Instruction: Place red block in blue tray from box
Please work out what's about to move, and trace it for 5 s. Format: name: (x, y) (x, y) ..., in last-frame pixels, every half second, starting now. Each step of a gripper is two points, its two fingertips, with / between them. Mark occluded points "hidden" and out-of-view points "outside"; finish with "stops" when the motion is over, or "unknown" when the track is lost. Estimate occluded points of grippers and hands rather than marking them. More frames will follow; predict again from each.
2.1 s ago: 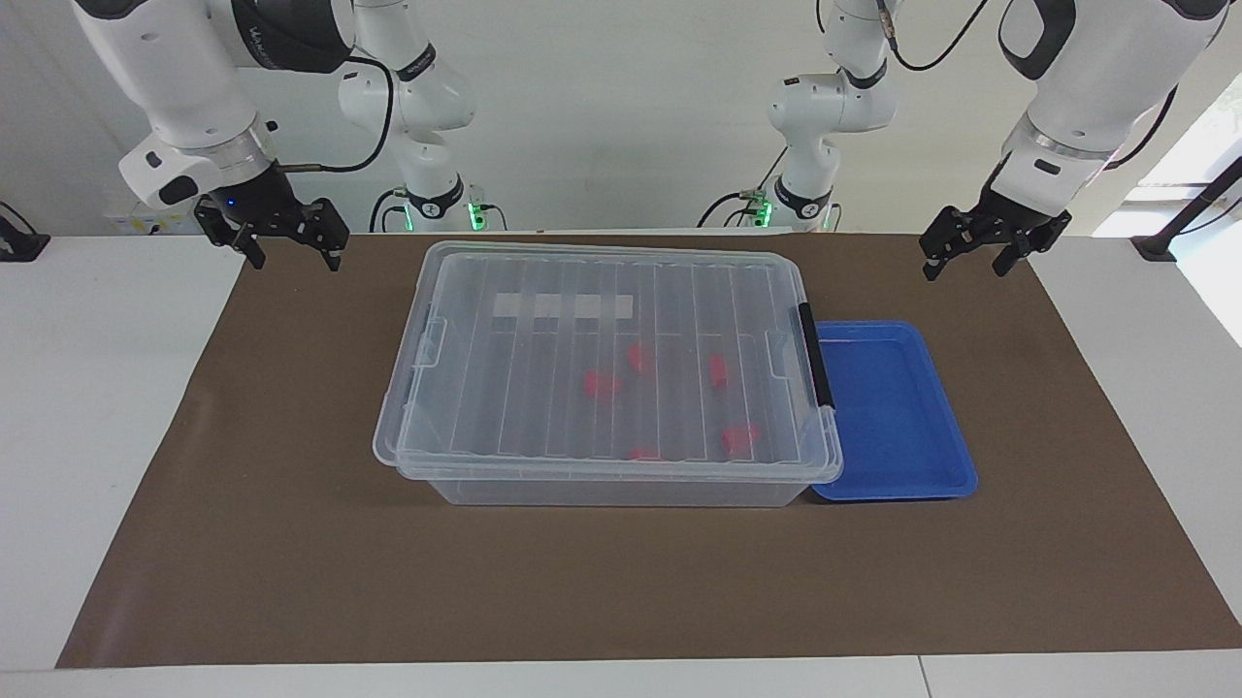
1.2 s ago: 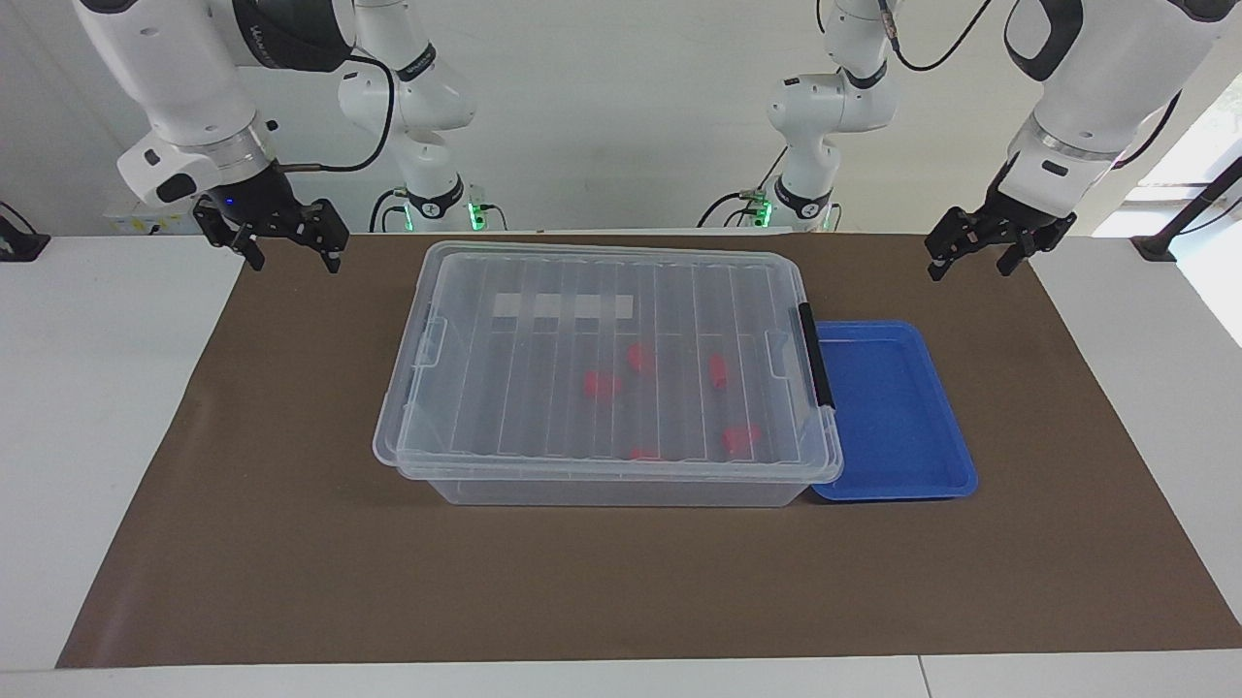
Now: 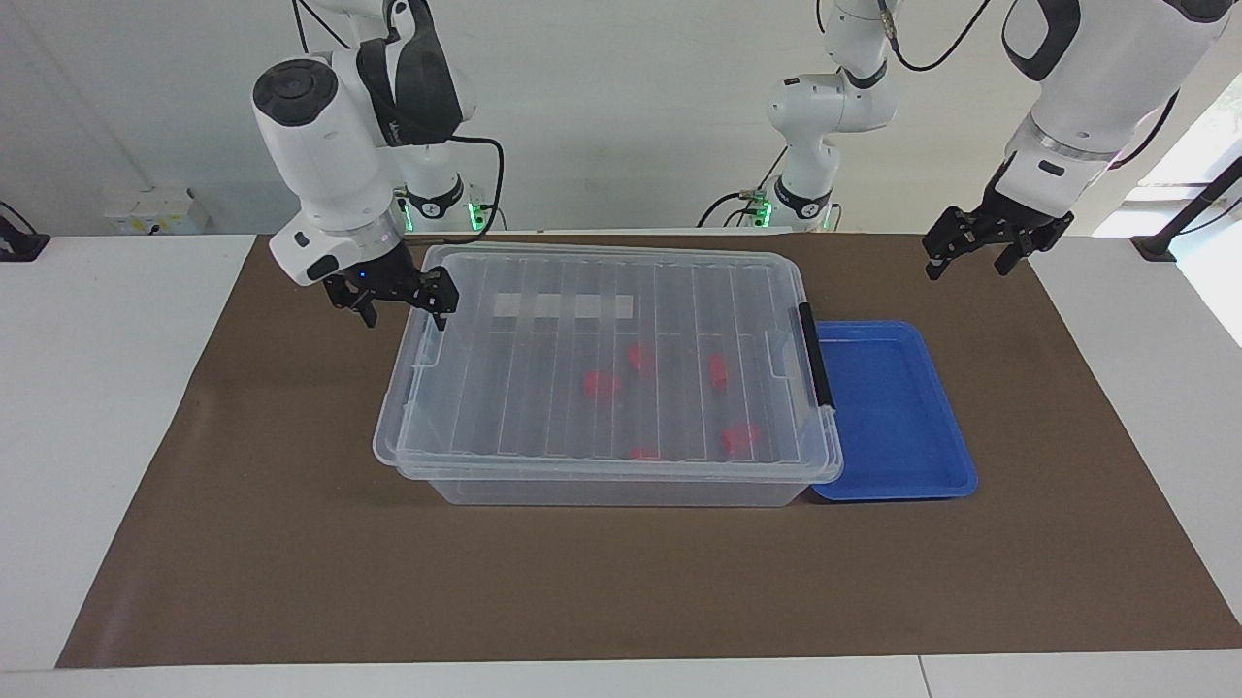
clear plastic lid: (609, 353) (609, 353) (609, 353) (608, 353) (591, 353) (570, 353) (540, 353) (509, 351) (493, 351) (479, 349) (464, 349)
robot's left gripper: (939, 273)/(1003, 268) (938, 273)/(1002, 267) (936, 272)/(1000, 266) (936, 272)/(1000, 266) (934, 273)/(998, 268) (928, 279)/(992, 274) (878, 291)/(941, 285) (833, 295)/(895, 292) (785, 306)/(845, 302) (738, 330)/(795, 327) (713, 344)/(767, 341)
robot's right gripper: (375, 320)/(440, 323) (380, 336)/(441, 340) (370, 337)/(431, 340) (348, 338)/(408, 340) (329, 340)/(390, 341) (315, 340)/(376, 341) (284, 340)/(346, 340) (258, 339)/(321, 337) (239, 338)/(302, 334) (221, 336)/(284, 330) (212, 334)/(275, 328)

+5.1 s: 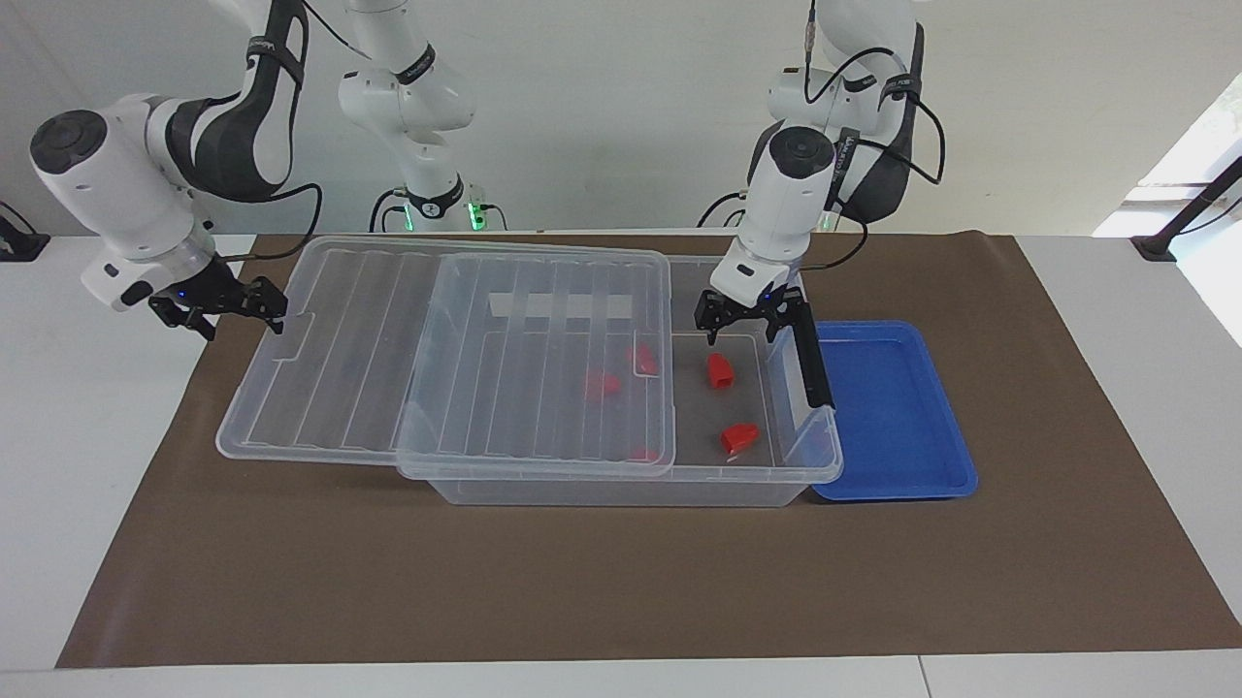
red block: (718, 372) (718, 372) (718, 372) (718, 372) (720, 371) (724, 366) (752, 327) (824, 340) (900, 358) (889, 404) (877, 410)
robot's left gripper: (711, 346)/(765, 343) (705, 354)/(757, 352) (700, 363)/(748, 360) (698, 368)/(734, 366) (707, 370)/(724, 367) (720, 351)/(739, 349) (746, 317)/(766, 314) (814, 310)/(835, 307) (893, 344)/(913, 343) (878, 400)/(897, 400) (864, 406)/(891, 406)
robot's right gripper: (210, 334)/(274, 328) (202, 333)/(266, 327) (200, 333)/(264, 327) (199, 333)/(263, 327) (201, 326)/(267, 322) (252, 292)/(323, 289) (258, 277)/(326, 276) (265, 269)/(334, 268) (266, 269)/(335, 268) (260, 285)/(317, 285) (232, 318)/(233, 318)

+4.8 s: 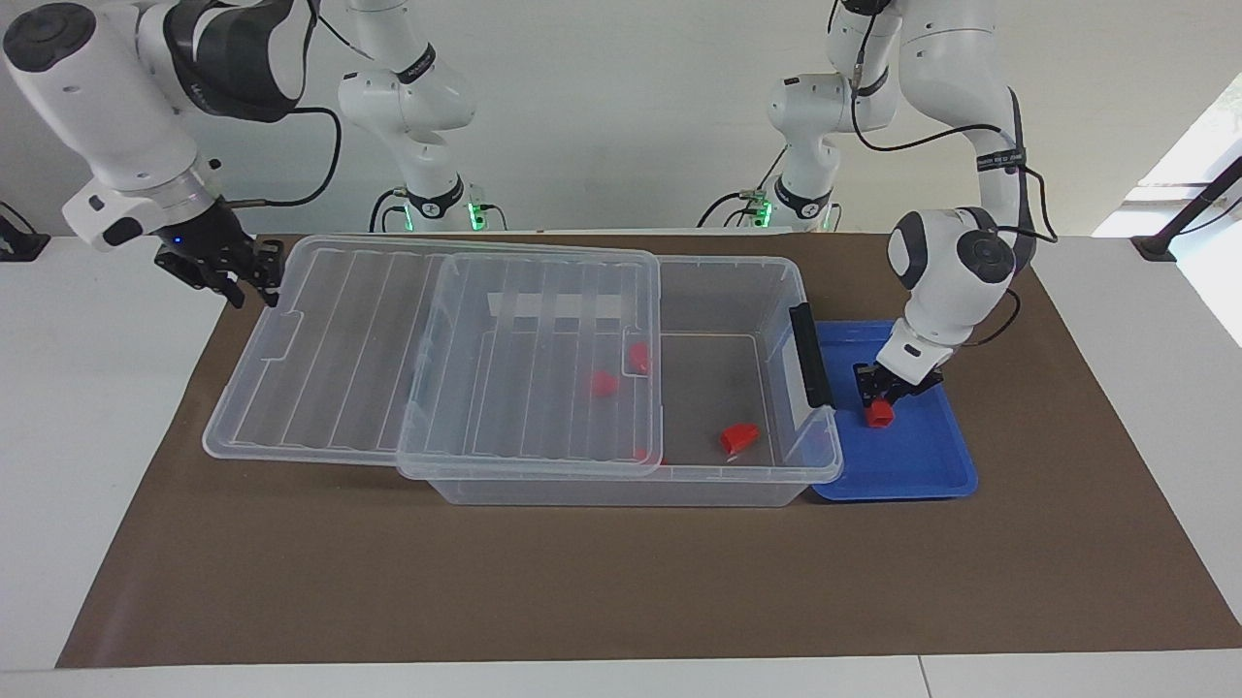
clear plastic lid: (448, 349) (448, 349) (448, 349) (466, 350) (511, 352) (534, 353) (568, 354) (583, 355) (590, 355) stops
robot's left gripper: (867, 405)/(888, 405) (870, 392)/(924, 391) (913, 333)/(975, 329) (934, 291)/(1000, 286) stops
robot's right gripper: (227, 314)/(242, 314) (234, 326)/(234, 326) (247, 338)/(248, 338) (266, 341)/(267, 341) (302, 344)/(302, 344) (333, 355)/(334, 355) (357, 359)/(357, 359) (379, 358)/(379, 358) stops

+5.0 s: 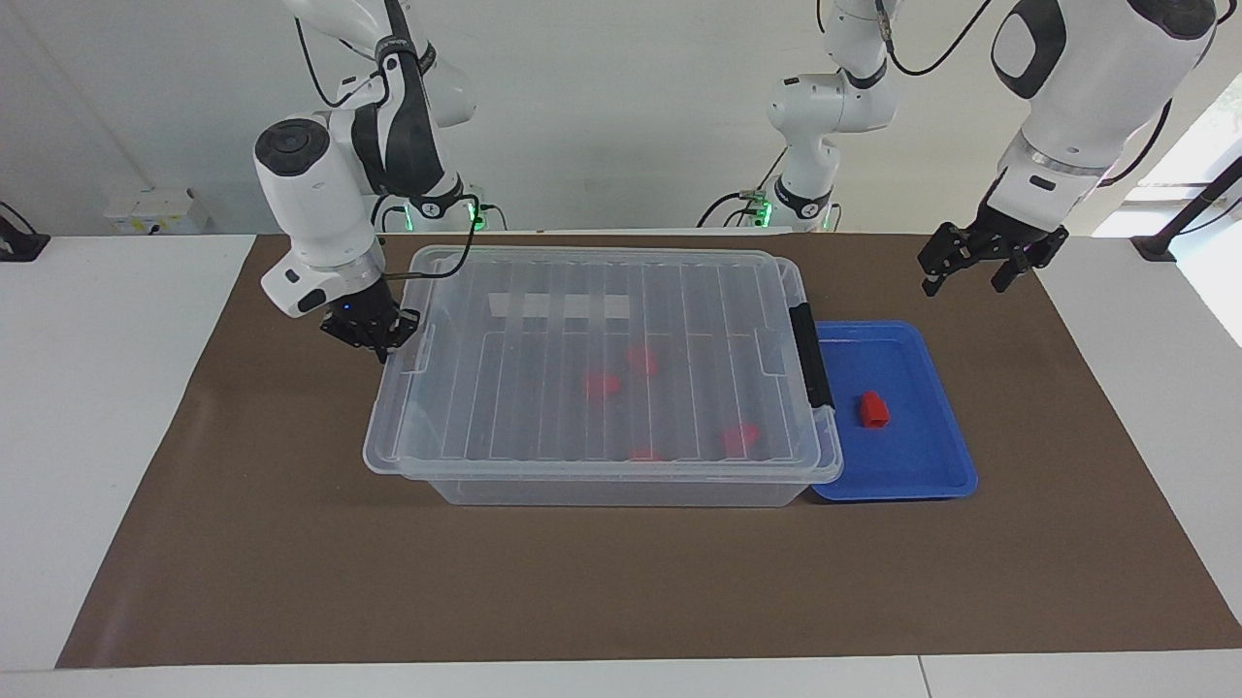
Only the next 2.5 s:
robot's right gripper: (388, 358)/(389, 358) (391, 358)/(392, 358) (377, 337)/(377, 337) (315, 285)/(319, 286) (279, 257)/(330, 262) (268, 259)/(336, 266)

